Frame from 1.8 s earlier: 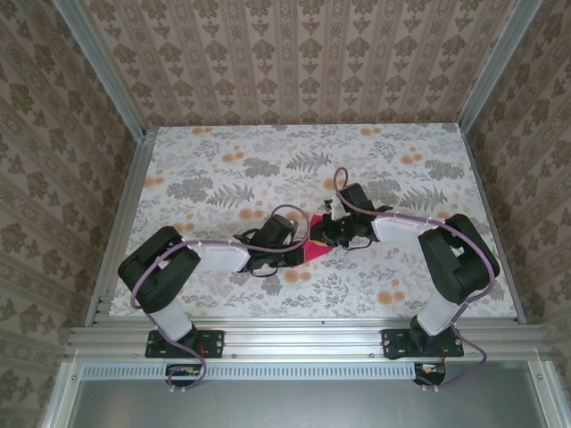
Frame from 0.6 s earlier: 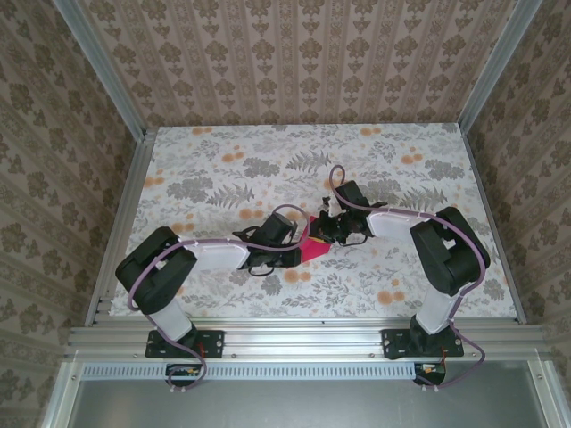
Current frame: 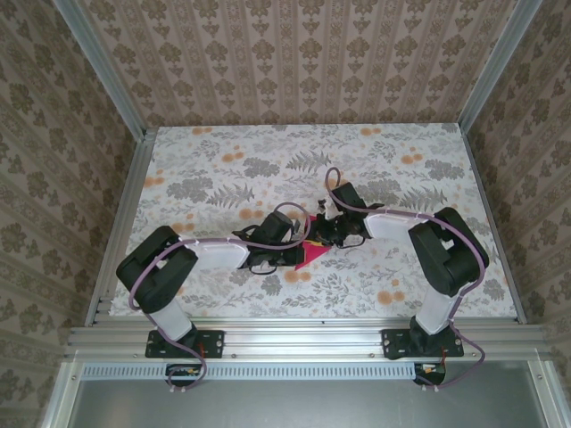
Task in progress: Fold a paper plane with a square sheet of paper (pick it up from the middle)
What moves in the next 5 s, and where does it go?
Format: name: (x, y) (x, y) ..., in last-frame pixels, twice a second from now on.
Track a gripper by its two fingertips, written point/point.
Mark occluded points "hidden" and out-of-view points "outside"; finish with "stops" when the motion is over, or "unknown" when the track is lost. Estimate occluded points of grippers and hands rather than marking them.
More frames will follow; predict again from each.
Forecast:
robot's right gripper: (303, 239)/(307, 241) (305, 240)/(308, 242) (304, 239)/(308, 241) (304, 237)/(307, 239) (306, 240)/(309, 241) (307, 239)/(311, 241) (308, 229)/(311, 231) (302, 234)/(305, 236) (301, 237)/(304, 238) (300, 236)/(304, 237) (295, 231)/(298, 232)

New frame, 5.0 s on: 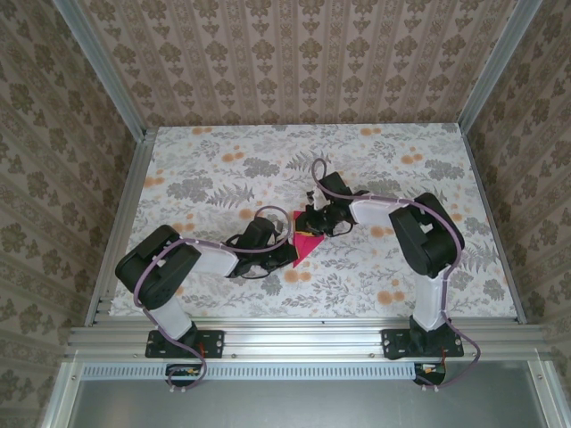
robot's left gripper: (296, 256)/(296, 256) (292, 256)/(296, 255) (285, 259)/(292, 257) (287, 260)/(294, 258) (288, 261)/(290, 260) (293, 248)/(294, 248) (300, 253)/(301, 252) (294, 257)/(294, 257) (294, 260)/(295, 260) (292, 273)/(293, 273) (292, 248)/(293, 247)

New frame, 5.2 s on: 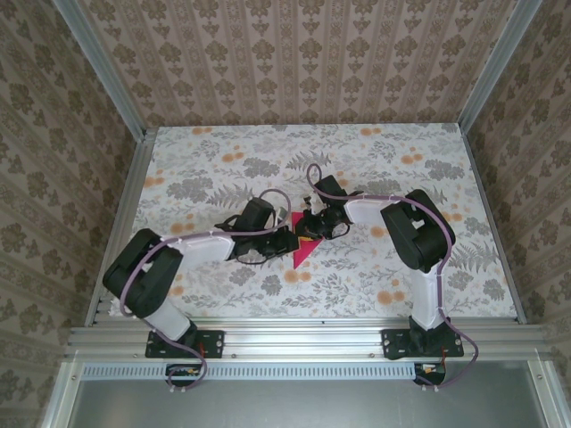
pink folded paper: (305, 235) (305, 235) (305, 235) (306, 235) (306, 235) (304, 235) (304, 235) (304, 235) (311, 241) (320, 250) (319, 250)
robot's left gripper: (297, 247)/(299, 246) (299, 256)/(301, 255) (299, 257)/(299, 256) (299, 257)/(299, 257) (299, 257)/(299, 257) (299, 258)/(299, 257) (299, 258)/(299, 258) (299, 258)/(299, 258) (313, 268)/(313, 268) (302, 267)/(309, 266) (298, 253)/(303, 252)
robot's right gripper: (295, 237)/(297, 238) (295, 237)/(297, 238) (295, 236)/(298, 237) (305, 229)/(308, 230) (298, 240)/(300, 241) (299, 231)/(301, 232) (303, 216)/(305, 218) (313, 202)/(315, 204) (323, 205)/(327, 207) (330, 230)/(335, 232) (315, 251)/(318, 252)

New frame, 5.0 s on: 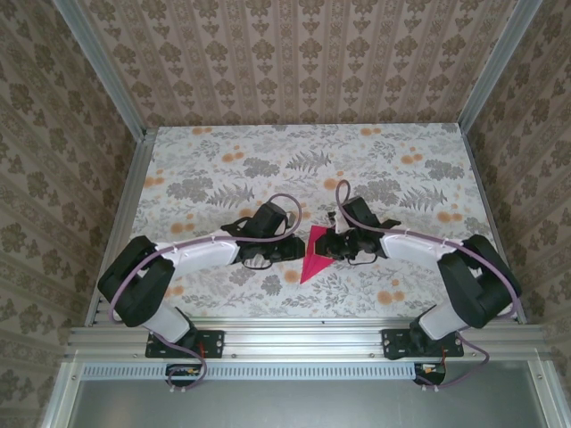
pink folded paper: (319, 250) (319, 250) (319, 248) (319, 248) (319, 247) (319, 248) (318, 247) (316, 246) (315, 244) (313, 243) (309, 243)
robot's left gripper: (297, 253)/(303, 252) (294, 253)/(300, 252) (286, 239)/(294, 238) (271, 231)/(293, 225) (270, 215)/(298, 210) (272, 212)/(300, 205) (272, 205)/(301, 197) (277, 210)/(307, 205) (270, 205)/(304, 202) (238, 240)/(269, 234) (246, 250)/(274, 245)
robot's right gripper: (315, 252)/(317, 252) (312, 259)/(314, 260) (311, 257)/(315, 258) (314, 250)/(319, 252) (318, 248)/(324, 249) (319, 246)/(325, 247) (315, 251)/(320, 253) (314, 248)/(318, 249) (313, 246)/(318, 247) (309, 245)/(314, 246) (299, 245)/(302, 246)

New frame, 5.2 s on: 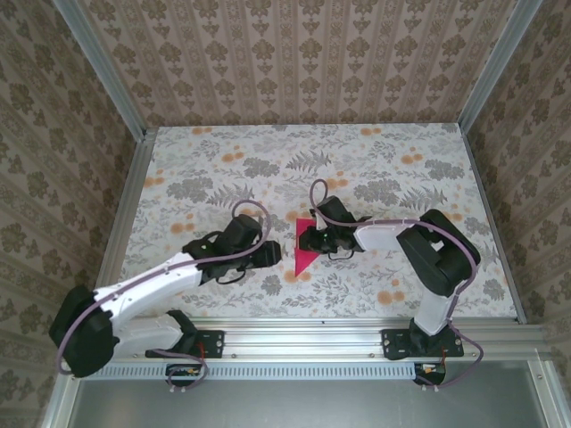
robot's left gripper: (260, 253)/(276, 252) (304, 247)/(305, 247) (304, 248)/(305, 248) (301, 253)/(301, 253) (303, 253)/(303, 253) (304, 253)/(304, 253) (307, 253)/(307, 253) (308, 254)/(309, 254) (308, 255)/(308, 255) (306, 257)/(306, 257) (301, 256)/(301, 256)
robot's right gripper: (299, 246)/(303, 246) (326, 235)/(333, 237) (324, 249)/(332, 252) (322, 248)/(330, 252) (321, 241)/(330, 245) (317, 236)/(325, 241) (315, 236)/(323, 241) (312, 239)/(317, 242) (311, 240)/(316, 243) (309, 243)/(312, 244) (309, 244)/(312, 245)

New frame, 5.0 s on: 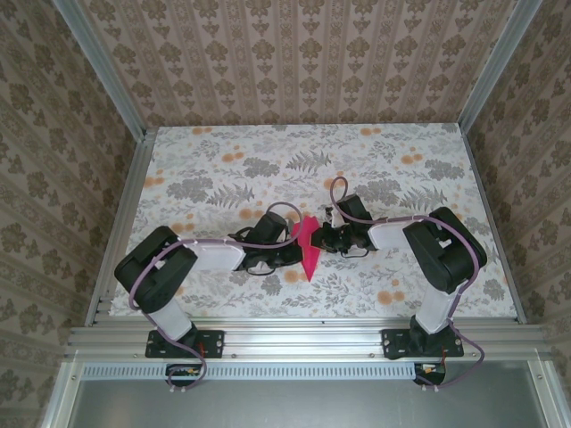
pink folded paper: (307, 243) (307, 243) (312, 237) (346, 231) (331, 241) (319, 246) (312, 248) stops
robot's left gripper: (301, 256)/(301, 256) (301, 257)/(301, 257) (301, 255)/(302, 255) (273, 246)/(277, 245) (250, 248)/(256, 246) (244, 252)/(252, 249) (258, 255)/(267, 253) (281, 256)/(289, 255) (291, 257)/(301, 255) (297, 251)/(308, 248) (292, 252)/(306, 248)
robot's right gripper: (309, 244)/(312, 245) (306, 245)/(309, 246) (311, 246)/(311, 246) (352, 222)/(352, 222) (330, 242)/(331, 241) (307, 258)/(320, 250) (325, 255)/(331, 255) (323, 257)/(325, 257) stops

